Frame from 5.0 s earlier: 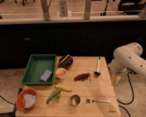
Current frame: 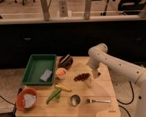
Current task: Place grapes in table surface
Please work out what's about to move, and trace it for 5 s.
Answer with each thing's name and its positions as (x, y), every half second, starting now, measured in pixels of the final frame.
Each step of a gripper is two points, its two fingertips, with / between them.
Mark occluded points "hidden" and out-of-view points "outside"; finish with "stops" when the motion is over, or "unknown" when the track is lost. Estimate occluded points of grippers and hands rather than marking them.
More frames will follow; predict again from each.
robot's right gripper: (95, 79)/(87, 67) (93, 79)/(86, 68) (92, 80)/(84, 69) (91, 81)/(83, 70) (91, 81)/(83, 71) (91, 81)/(83, 71) (91, 82)/(83, 71) (91, 82)/(83, 72) (91, 82)/(83, 72) (91, 82)/(84, 74) (90, 80)/(87, 76)

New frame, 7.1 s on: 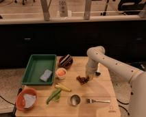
bunch of dark red grapes: (83, 80) (83, 79) (83, 79) (83, 80) (83, 81) (83, 82) (83, 82) (84, 83) (85, 83) (85, 84) (86, 84)
robot's right gripper: (88, 80)/(88, 79) (88, 77)/(87, 76) (87, 73)/(87, 72) (87, 73)/(86, 72) (87, 75)/(87, 74) (87, 79)/(86, 78) (88, 81)/(87, 80) (89, 82)/(88, 81) (91, 83)/(89, 82) (94, 85)/(88, 80) (94, 85)/(90, 81)

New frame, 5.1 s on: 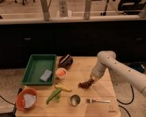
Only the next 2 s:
robot's right gripper: (94, 85)/(90, 81) (95, 85)/(90, 81) (98, 87)/(86, 78) stops

